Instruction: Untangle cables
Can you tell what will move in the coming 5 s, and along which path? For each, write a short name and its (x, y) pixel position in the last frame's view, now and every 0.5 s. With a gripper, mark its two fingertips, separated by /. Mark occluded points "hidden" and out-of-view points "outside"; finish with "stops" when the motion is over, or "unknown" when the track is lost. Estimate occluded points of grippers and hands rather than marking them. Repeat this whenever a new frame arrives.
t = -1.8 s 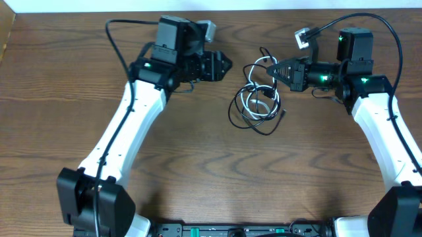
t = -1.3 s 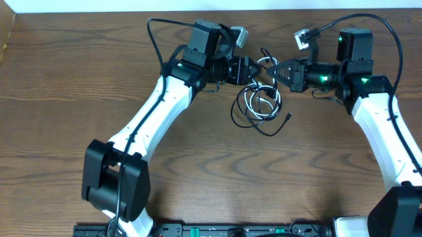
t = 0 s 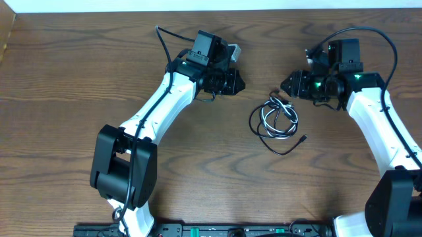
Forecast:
white cable: (278, 118) (278, 118) (278, 118) (270, 111) (251, 93) (244, 88) (227, 88) (207, 78) (212, 82) (225, 81) (230, 80)
long black cable: (273, 123) (273, 123) (273, 123) (264, 111) (244, 96) (239, 91) (223, 91) (208, 88) (214, 93) (230, 90) (239, 88)
short black cable: (278, 122) (278, 122) (278, 122) (266, 113) (245, 97) (240, 92) (224, 95) (207, 92) (215, 98) (234, 97) (248, 96)
robot's left gripper: (244, 85)/(247, 85) (263, 90)/(278, 95) (276, 110)/(302, 107) (278, 92)/(279, 92) (266, 73)/(266, 72) (259, 68)/(260, 68) (249, 50)/(249, 50) (224, 42)/(224, 41) (221, 38)/(221, 37) (211, 34)/(211, 34) (168, 36)/(168, 35)
robot's right gripper: (282, 85)/(295, 88) (315, 88)/(333, 96) (325, 90)/(343, 100) (317, 89)/(334, 96) (270, 77)/(283, 80) (251, 81)/(263, 86) (254, 96)/(266, 104) (248, 90)/(260, 95) (216, 93)/(224, 92) (241, 98)/(241, 98) (262, 102)/(262, 102)

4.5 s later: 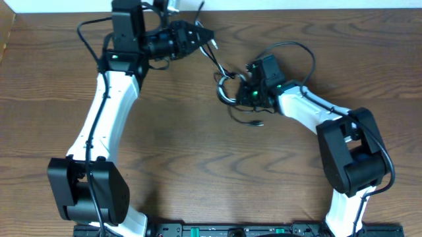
white cable: (225, 81) (230, 80) (246, 81) (264, 83) (251, 94) (239, 100) (240, 99) (239, 98) (254, 95) (258, 97) (259, 89)
long black cable: (230, 90) (239, 88) (254, 89) (271, 89) (259, 99) (248, 104) (250, 103) (249, 103) (258, 101) (261, 103) (262, 96)
short black cable: (234, 97) (248, 96) (264, 96) (280, 96) (268, 104) (259, 110) (260, 109) (258, 109) (257, 107) (260, 110) (267, 100)
robot's left gripper: (211, 34)/(211, 34) (168, 36)/(168, 35) (192, 67)/(196, 65) (175, 68)/(198, 67) (162, 71)/(190, 69) (191, 76)/(219, 79) (247, 104)/(271, 103) (258, 103)/(259, 103) (261, 91)/(261, 91) (267, 94)/(267, 94) (267, 95)/(268, 94)
robot's right gripper: (241, 98)/(241, 98) (262, 102)/(262, 102) (261, 98)/(261, 98) (276, 83)/(276, 83) (261, 102)/(265, 101) (264, 79)/(281, 81) (312, 68)/(327, 76) (311, 72)/(327, 79) (280, 82)/(293, 79) (257, 83)/(272, 80) (266, 78)/(281, 79)

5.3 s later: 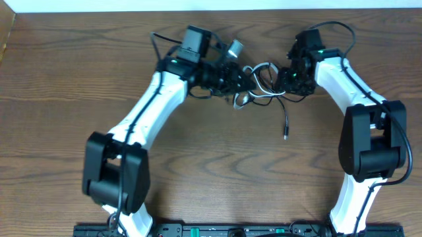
white cable: (259, 84) (272, 86) (260, 89) (250, 93) (250, 93) (249, 92) (245, 95) (242, 96) (238, 90) (230, 87) (219, 78)
long black cable: (262, 91) (239, 74) (222, 102) (213, 114) (207, 117) (201, 119) (201, 119) (200, 120) (194, 123) (190, 123) (188, 123)
short black cable: (272, 94) (266, 91) (265, 111) (265, 111) (265, 111) (265, 111) (264, 111) (261, 110) (254, 111) (251, 111) (248, 112)
robot's left gripper: (256, 85)/(257, 85) (208, 58)/(208, 57) (187, 56)/(187, 55) (173, 87)/(190, 82) (193, 85)/(218, 85) (237, 71)/(258, 81) (249, 70)/(250, 71) (251, 43)/(252, 44) (249, 32)/(250, 33) outside outside
robot's right gripper: (277, 87)/(290, 90) (308, 91)/(321, 96) (313, 92)/(326, 97) (305, 75)/(325, 81) (309, 82)/(337, 90) (307, 83)/(334, 90) (292, 78)/(317, 82) (287, 87)/(310, 90) (277, 88)/(298, 91) (265, 81)/(283, 82) (241, 89)/(252, 86)

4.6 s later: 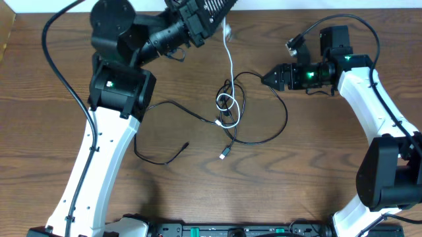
white cable: (228, 86) (216, 76) (213, 76) (209, 78) (207, 87) (226, 90) (247, 76) (262, 65) (276, 67) (283, 74) (284, 76)
short black cable: (251, 111) (248, 112) (247, 112) (246, 113) (248, 113) (257, 114) (264, 116) (267, 117) (271, 118) (268, 119) (254, 114)
robot's left gripper: outside outside outside outside (188, 38)/(189, 37) (164, 66)/(192, 55) (205, 81)/(232, 78) (226, 76)/(246, 73) (244, 77)/(261, 75) (247, 78)/(264, 77) (254, 89)/(265, 89)
robot's right gripper: (261, 80)/(276, 79) (237, 92)/(247, 88) (222, 99)/(232, 97) (223, 101)/(227, 101) (224, 102)/(224, 102) (256, 69)/(256, 69) (277, 39)/(277, 39) (282, 30)/(282, 30) (302, 27)/(302, 27) outside outside

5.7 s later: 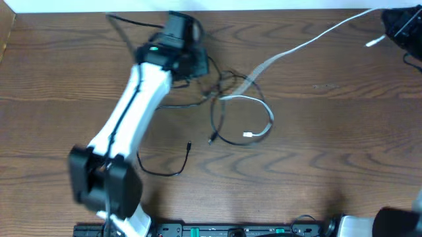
white cable: (285, 79) (271, 92) (251, 107) (251, 107) (251, 107) (248, 107) (256, 86) (298, 61) (336, 69) (339, 78) (394, 55)
long black cable: (178, 118) (173, 122) (173, 124) (173, 124) (173, 124) (173, 124) (176, 125) (179, 127) (177, 129) stops
short black cable: (234, 107) (222, 111) (224, 113) (224, 113) (224, 113) (224, 113) (230, 113) (239, 114) stops
robot's left gripper: (202, 64)/(203, 64) (196, 58)/(197, 58) (196, 61)/(197, 61) (196, 63)/(197, 63) (196, 64)/(197, 63) (196, 64)/(197, 63) (194, 63)/(195, 63) (193, 70)/(194, 69) (179, 73)/(205, 70) (175, 69)/(205, 67) (189, 67)/(220, 66)
robot's right gripper: (388, 15)/(388, 15) (372, 47)/(375, 51) (326, 55)/(347, 65) (268, 96)/(281, 96) (255, 104)/(261, 104) (246, 106)/(246, 106) (253, 54)/(253, 54) outside (342, 25)/(342, 25) (374, 18)/(374, 18) outside

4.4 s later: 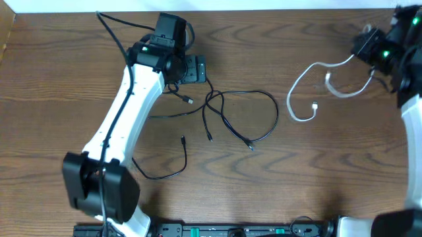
white cable: (328, 83) (383, 59) (405, 51) (404, 52) (405, 55) (407, 58) stops
robot's left gripper: (175, 73)/(205, 70) (187, 66)/(217, 65) (194, 68)/(224, 68) (194, 68)/(224, 68) (194, 69)/(225, 68) (165, 80)/(195, 76) (171, 95)/(195, 91) (191, 106)/(207, 105) (202, 118)/(212, 116) (208, 111)/(209, 111) (219, 67)/(221, 67)
robot's right gripper: (359, 33)/(359, 33) outside outside (412, 25)/outside (414, 24)/outside (344, 33)/(364, 42) (296, 46)/(319, 50) (298, 52)/(320, 57) (299, 55)/(321, 60) (299, 56)/(321, 61) (293, 56)/(315, 60)

